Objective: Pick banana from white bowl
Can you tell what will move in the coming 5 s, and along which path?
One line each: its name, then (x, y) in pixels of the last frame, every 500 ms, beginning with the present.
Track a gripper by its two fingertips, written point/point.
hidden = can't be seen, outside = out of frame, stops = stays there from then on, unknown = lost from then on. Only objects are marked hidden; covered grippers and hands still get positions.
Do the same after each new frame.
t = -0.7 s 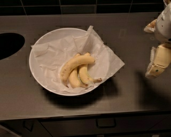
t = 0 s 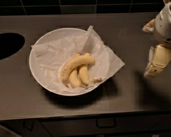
robot gripper: (143, 30)/(146, 77) (124, 31)/(131, 76) (111, 32)/(122, 75) (102, 33)/(115, 74) (94, 35)/(108, 73) (86, 36)/(102, 72) (82, 37)/(98, 71) (77, 39)/(94, 73) (70, 48)/(85, 75) (66, 54)/(78, 74) (68, 54)/(79, 73)

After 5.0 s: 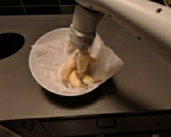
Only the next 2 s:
robot gripper: (68, 54)/(79, 73) (69, 55)/(79, 76) (69, 57)/(77, 73) (70, 58)/(75, 69) (70, 59)/(75, 69)

